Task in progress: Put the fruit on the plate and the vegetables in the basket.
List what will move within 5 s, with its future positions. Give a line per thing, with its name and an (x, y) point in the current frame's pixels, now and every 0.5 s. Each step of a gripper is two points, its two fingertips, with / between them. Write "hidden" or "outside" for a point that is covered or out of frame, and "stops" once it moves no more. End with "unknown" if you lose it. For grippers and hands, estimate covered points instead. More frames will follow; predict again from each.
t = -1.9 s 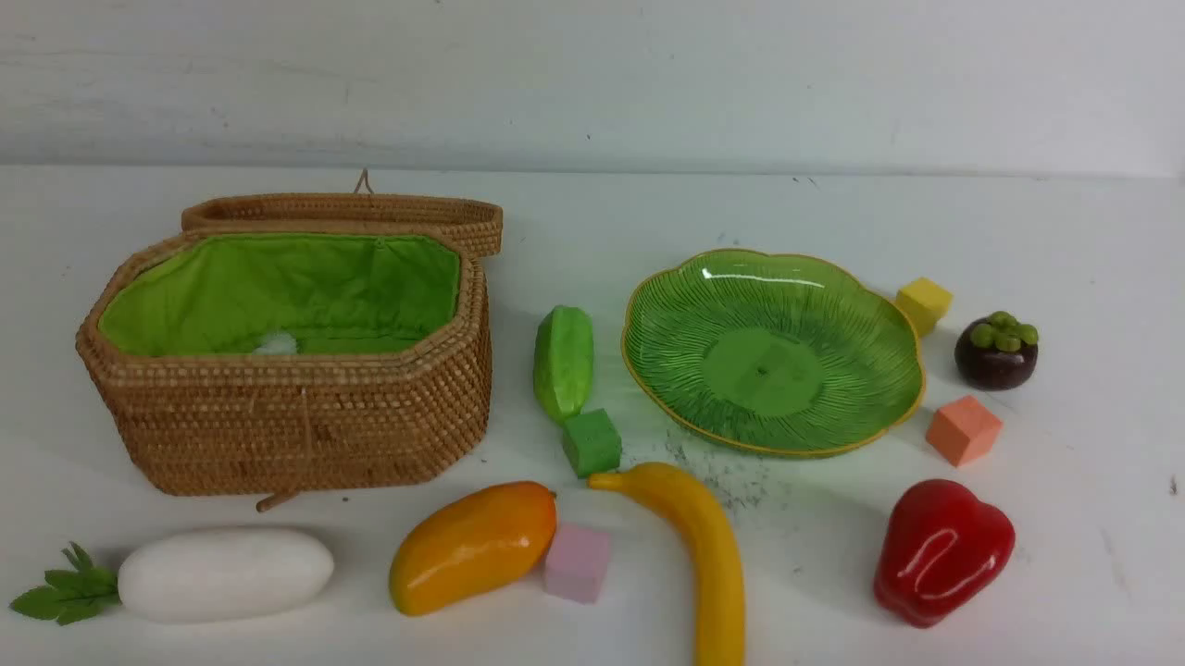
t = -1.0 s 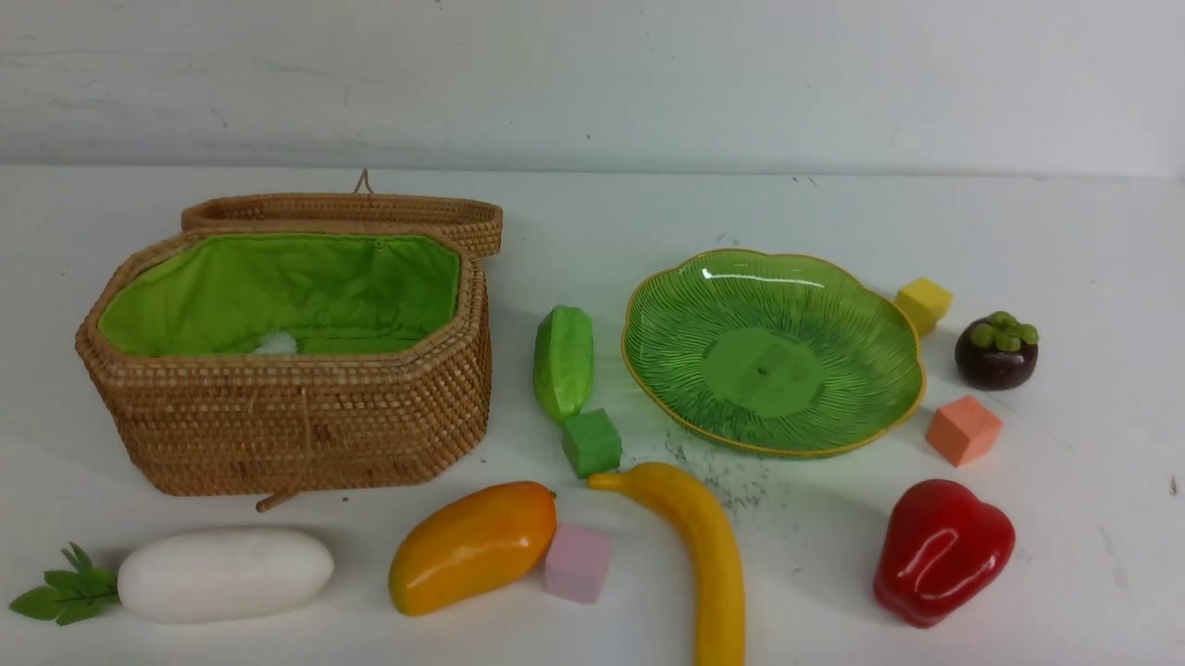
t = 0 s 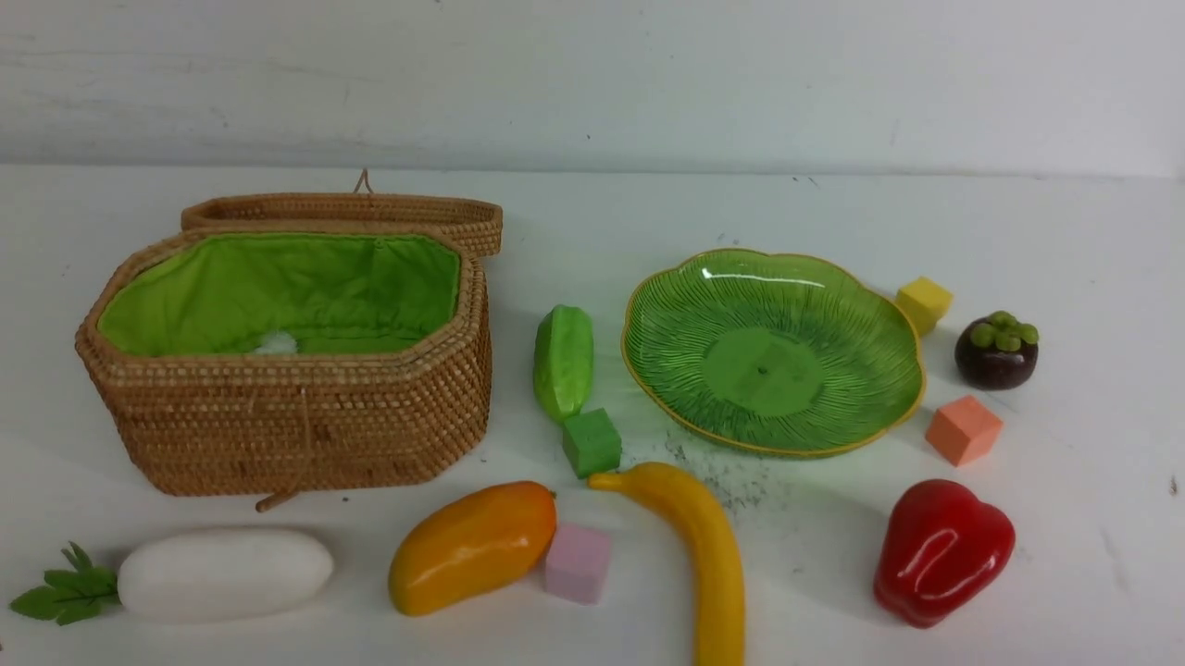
white radish with green leaves: (200, 575) (200, 575) (200, 575) (200, 575) (200, 575) (200, 575) (194, 611) (153, 377) (191, 280) (286, 320) (315, 357)
robot's left gripper: outside (54, 580)/(55, 580) (147, 605)/(147, 605) (190, 549)/(190, 549) (157, 612)/(161, 631) (199, 513)/(219, 616) (197, 579)/(207, 658) (111, 441)/(151, 534) (182, 141)/(239, 225) (248, 158)/(305, 248) (307, 257)/(338, 271)

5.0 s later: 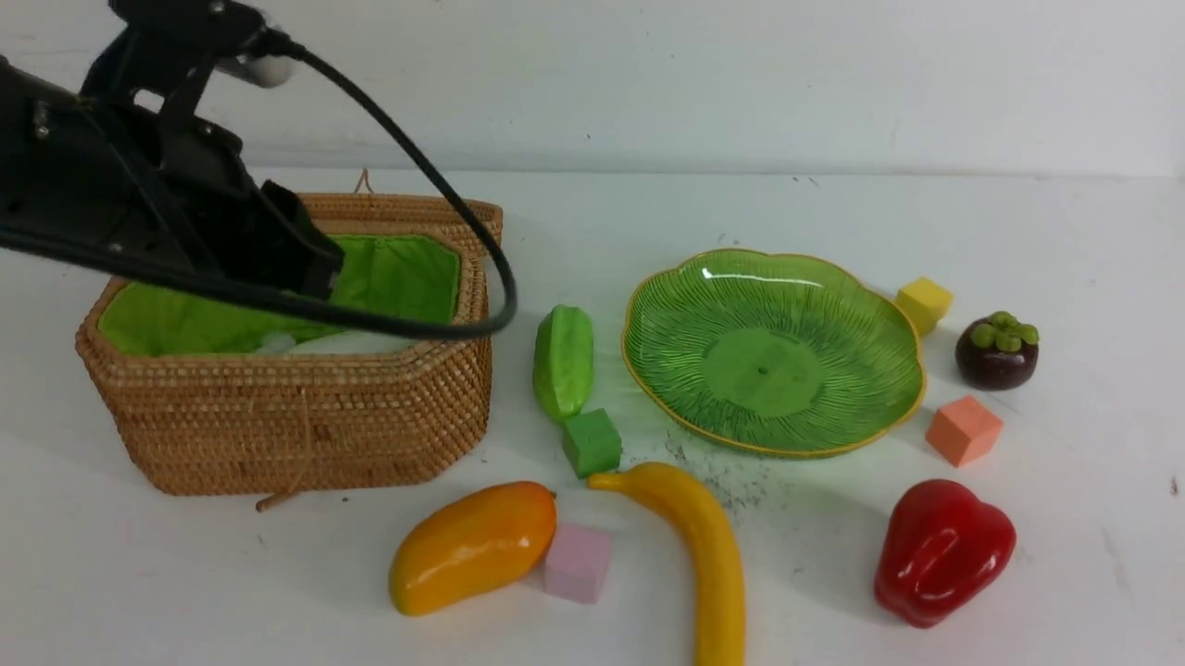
white radish with green leaves: (315, 357) (339, 346) (333, 350) hidden hidden (333, 350) (333, 350) (333, 350) hidden (333, 350) (333, 350)
orange mango: (472, 548) (472, 548) (472, 548) (488, 549) (586, 422) (769, 316) (816, 325) (824, 358) (828, 371) stops
robot's left gripper: (307, 257)/(338, 271) (425, 577)/(441, 595) (423, 508)/(491, 583) (448, 546)/(499, 603) (480, 472)/(548, 524) (752, 322)/(813, 362) (767, 318)/(825, 361) (773, 310)/(826, 333) (660, 458)/(660, 458) (704, 608)/(774, 642) (693, 637)/(738, 660)

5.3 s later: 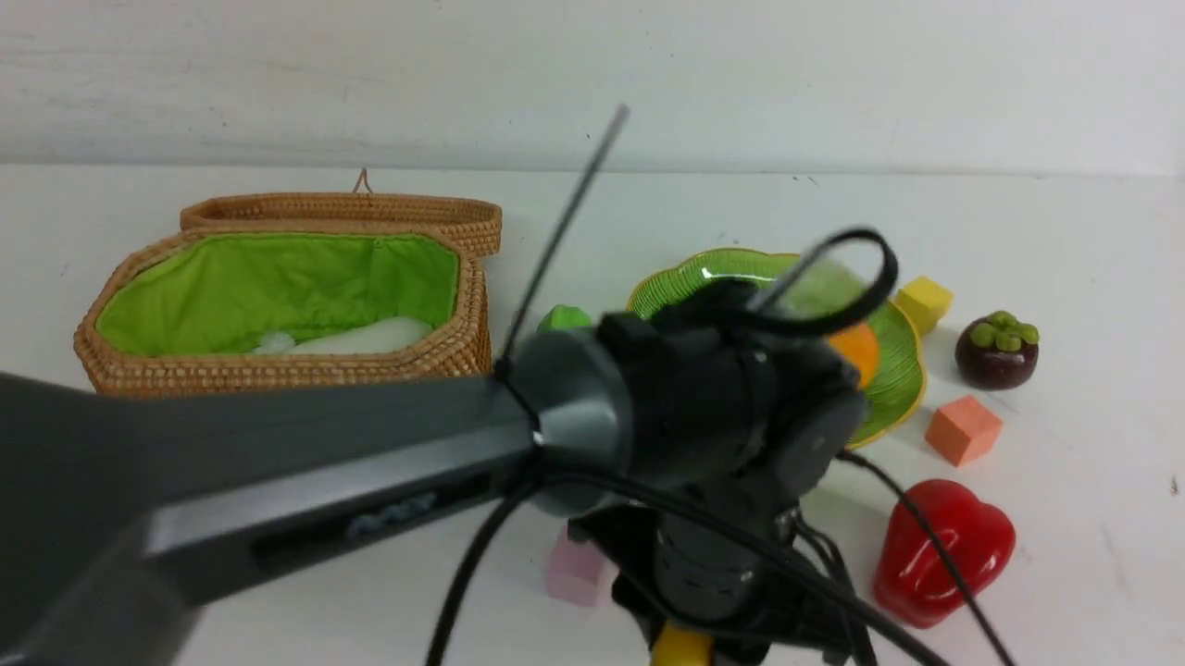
orange mango: (828, 370) (834, 374) (841, 378) (811, 363) (805, 359) (826, 373) stops
yellow banana: (693, 566) (717, 432) (731, 326) (742, 329) stops
green gourd: (563, 363) hidden (563, 363) (563, 363) (563, 363) (561, 368) (563, 374) (561, 372) (593, 285) (445, 226) (159, 224)
robot's left gripper: (665, 637)/(717, 662) (740, 324)/(774, 351) (687, 320)/(745, 361) (624, 292)/(646, 301) (552, 299)/(616, 332) (533, 327)/(597, 360) (543, 343)/(605, 373) (553, 369)/(602, 390) (546, 277)/(598, 300) (604, 115)/(666, 155) (165, 206)/(211, 258)

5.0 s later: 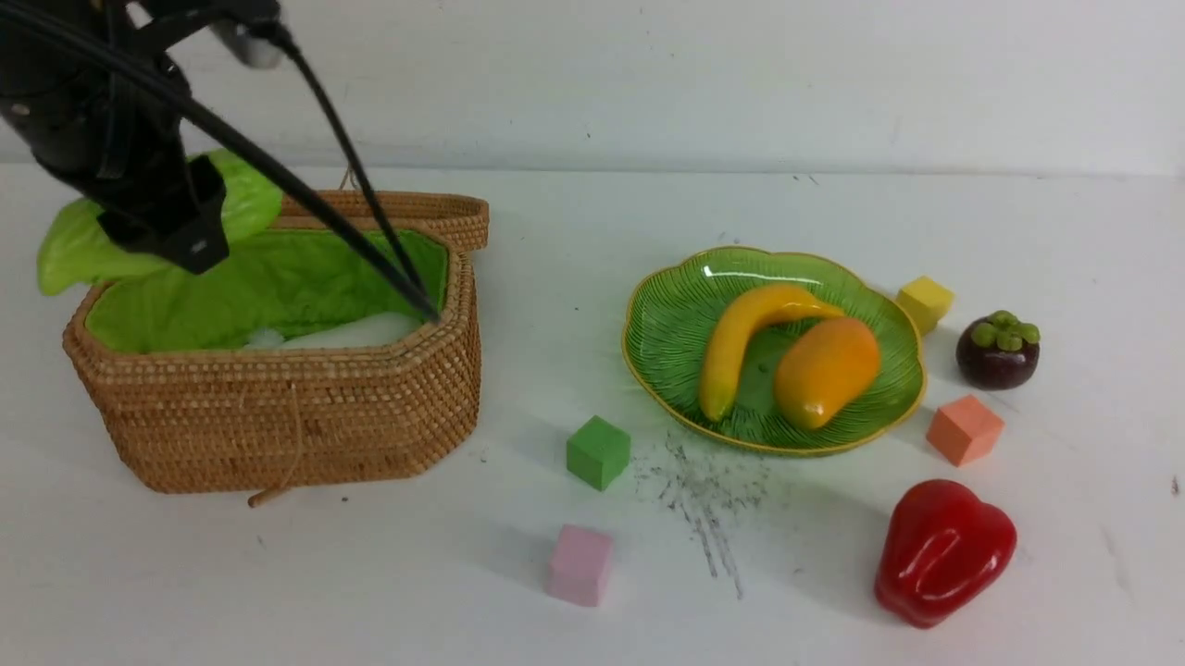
green gourd: (159, 224) (218, 290) hidden hidden hidden hidden hidden hidden hidden hidden hidden
red bell pepper: (942, 551) (942, 551) (942, 551) (942, 551) (942, 551) (942, 551) (942, 551) (943, 552) (944, 530) (944, 510) (944, 505)
robot's left gripper: (165, 206)/(211, 258) (206, 242)/(250, 292) (270, 161)/(323, 175) (352, 390)/(353, 391) (351, 636)/(351, 636) (231, 637)/(231, 637) outside outside outside stops
robot's right gripper: outside outside outside outside (1123, 450)/(1163, 442) (1172, 527)/outside (944, 580)/(1022, 607) (877, 553)/(990, 593) (875, 570)/(971, 603) (915, 583)/(936, 589) (972, 573)/(993, 579)

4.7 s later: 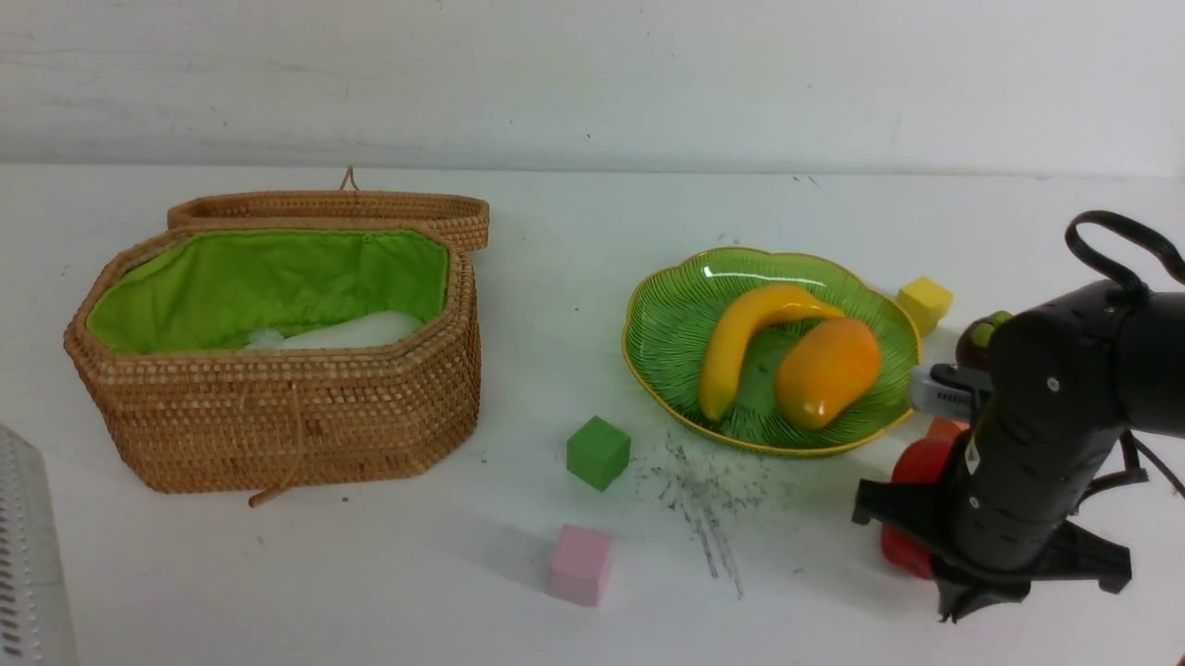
red bell pepper: (944, 507) (944, 503) (944, 492) (931, 491) (922, 478) (962, 457) (973, 468) (974, 468) (969, 504) (983, 528) (992, 540)
orange cube: (963, 431) hidden (968, 429) hidden hidden hidden hidden (991, 426) stops
robot's right gripper: (940, 599)/(948, 601) (944, 489)/(1026, 516) (935, 440)/(1032, 472) (880, 464)/(967, 493) (902, 488)/(945, 497) (950, 524)/(950, 524) (963, 432)/(1050, 452) (964, 406)/(1049, 444) (937, 449)/(1018, 450) (953, 484)/(1034, 476) (966, 525)/(1071, 553)

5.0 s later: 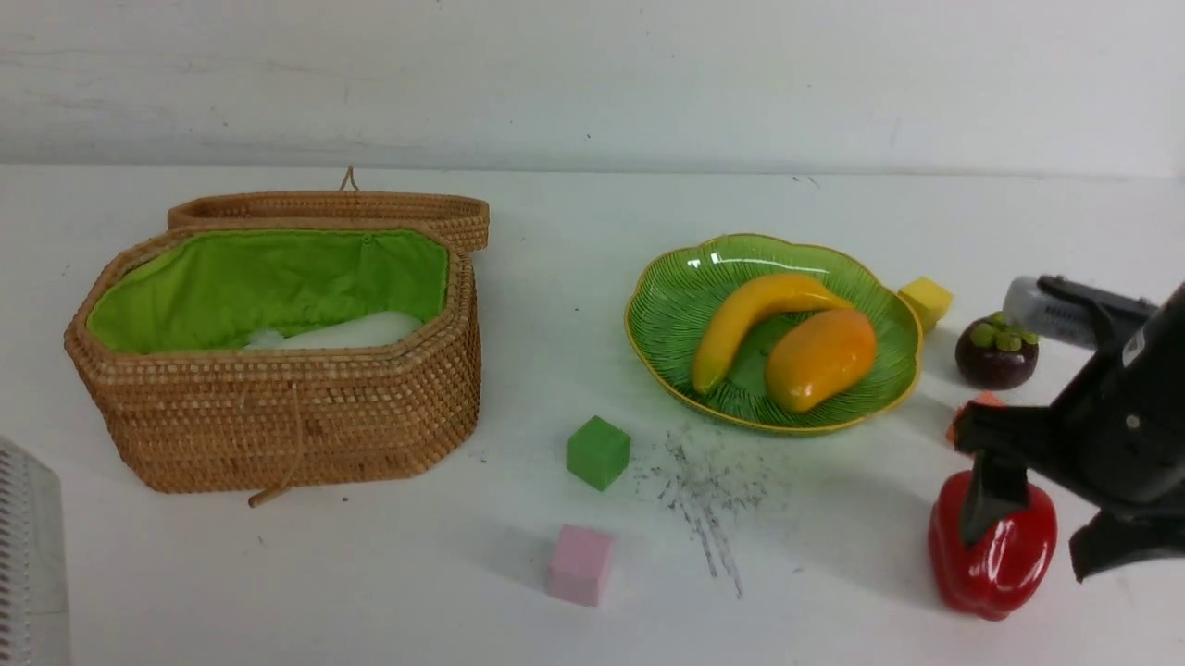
red bell pepper: (992, 540) (992, 542) (987, 537) (987, 534) (987, 531) (1009, 516) (854, 374) (602, 286) (364, 291) stops
robot's left gripper: outside outside outside outside outside outside outside (44, 505)/(56, 508) (49, 505)/(62, 509) (207, 523)/(217, 530) (272, 563)/(282, 573)
robot's right gripper: (966, 525)/(1071, 553) (945, 558)/(1046, 594) (931, 557)/(1028, 588) (934, 557)/(1021, 584) (934, 556)/(1020, 582) (945, 553)/(1033, 578) (896, 463)/(987, 475) (380, 215)/(469, 194) (272, 271)/(361, 228) (568, 55)/(601, 34) (1120, 236)/(1172, 233)

